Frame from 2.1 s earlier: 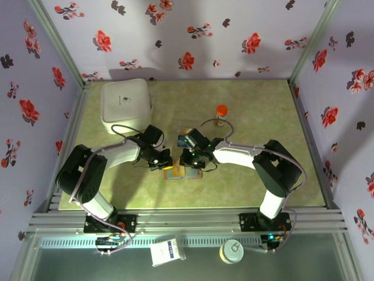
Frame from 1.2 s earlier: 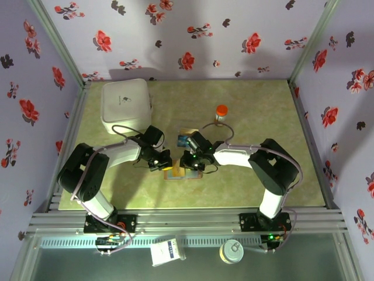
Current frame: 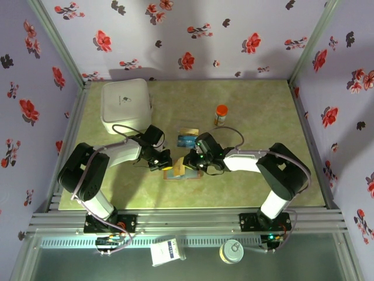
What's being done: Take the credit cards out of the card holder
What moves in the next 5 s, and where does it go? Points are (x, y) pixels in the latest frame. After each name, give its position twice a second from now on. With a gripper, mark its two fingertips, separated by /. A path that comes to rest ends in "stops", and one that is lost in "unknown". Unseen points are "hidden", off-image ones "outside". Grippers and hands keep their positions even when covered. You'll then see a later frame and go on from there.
yellow credit card: (179, 167) (185, 163) (189, 155) (191, 143) (190, 131) (189, 128) (189, 130) stops
robot's left gripper: (171, 167)/(171, 167) (171, 167)/(171, 167) (172, 164)/(172, 164) (168, 161)/(168, 161) (165, 162)/(165, 162) (163, 161)/(163, 161) (161, 162)/(162, 161) (161, 163)/(162, 162) (163, 162)/(164, 161) (165, 163)/(166, 163) (168, 166)/(168, 166)
robot's right gripper: (184, 163)/(185, 164) (190, 162)/(190, 162) (191, 153)/(191, 153) (195, 143)/(195, 143) (191, 127)/(191, 127) (187, 124)/(187, 124) (188, 130)/(188, 128) (189, 129)/(190, 127) (191, 128)/(194, 126) (183, 141)/(185, 141) (182, 155)/(185, 156)

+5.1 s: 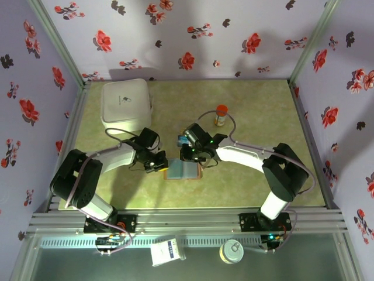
robot's right gripper: (182, 157)/(185, 157) (179, 159)/(182, 160) (175, 164)/(179, 164) (174, 167)/(178, 167) (177, 168)/(181, 169) (181, 168)/(184, 169) (183, 168)/(183, 169) (183, 168)/(183, 168) (183, 168)/(185, 168) (176, 165)/(178, 165) (178, 167)/(180, 167)

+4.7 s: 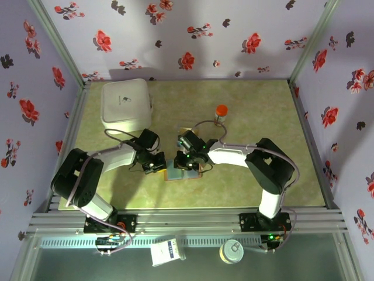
robot's left gripper: (165, 169)/(165, 169) (165, 169)/(165, 169) (164, 169)/(164, 169) (165, 165)/(165, 165) (171, 165)/(174, 163) (173, 167)/(176, 165) (178, 162)/(181, 160) (187, 163)/(191, 160) (189, 163)/(196, 160) (185, 160)/(193, 157) (173, 158)/(180, 155)
robot's right gripper: (176, 167)/(178, 167) (179, 167)/(181, 167) (182, 167)/(184, 167) (182, 167)/(184, 167) (183, 167)/(184, 167) (183, 167)/(185, 167) (188, 158)/(191, 158) (198, 162)/(204, 163) (201, 164)/(206, 165) (201, 166)/(204, 166) (201, 167)/(202, 167)

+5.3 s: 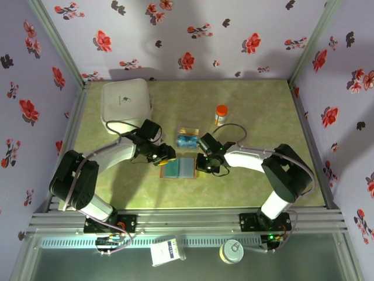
robot's left gripper: (168, 161)/(175, 158) (163, 166)/(169, 164) (164, 167)/(167, 166) (163, 169)/(165, 168) (162, 166)/(163, 165) (163, 167)/(165, 167) (164, 167)/(165, 167) (163, 167)/(164, 167) (167, 164)/(167, 164) (169, 166)/(169, 166) (169, 166)/(169, 166)
robot's right gripper: (199, 168)/(200, 169) (198, 163)/(203, 164) (189, 159)/(192, 160) (177, 163)/(181, 164) (174, 163)/(177, 163) (174, 164)/(177, 165) (176, 165)/(180, 166) stops

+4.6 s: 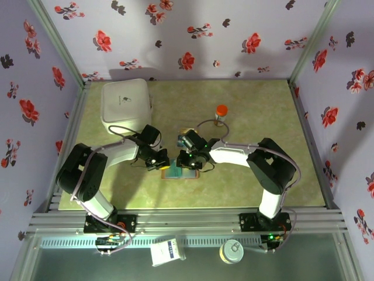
teal credit card: (175, 167) (175, 167) (175, 167) (175, 167) (176, 167) (184, 165) (187, 154) (189, 142) (190, 128) (191, 120) (190, 122)
robot's left gripper: (169, 166)/(169, 166) (169, 166)/(169, 166) (169, 166)/(169, 166) (169, 166)/(169, 166) (169, 166)/(169, 166) (169, 166)/(169, 166) (169, 164)/(169, 164) (166, 158)/(166, 158) (161, 158)/(162, 158) (158, 158)/(159, 158) (156, 161)/(157, 160)
robot's right gripper: (179, 165)/(183, 166) (178, 166)/(182, 166) (179, 166)/(182, 167) (179, 165)/(181, 166) (180, 164)/(180, 164) (188, 162)/(188, 162) (190, 152)/(190, 152) (191, 143)/(191, 143) (191, 125)/(191, 125) (191, 118)/(191, 118) (190, 120)/(190, 120)

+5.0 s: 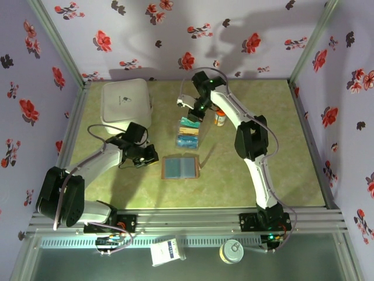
robot's left gripper: (156, 161)/(157, 160) (156, 161)/(157, 161) (156, 162)/(156, 162) (156, 162)/(157, 161) (159, 160)/(160, 160) (162, 161)/(162, 161) (162, 165)/(162, 165) (164, 166)/(164, 166) stops
robot's right gripper: (190, 120)/(190, 120) (189, 122)/(189, 122) (188, 125)/(188, 123) (188, 115)/(189, 113) (190, 119)/(191, 117) (181, 135)/(182, 135) (179, 156)/(179, 156) (176, 165)/(176, 165) (176, 169)/(176, 169) (174, 168)/(177, 168) (174, 167)/(179, 167)

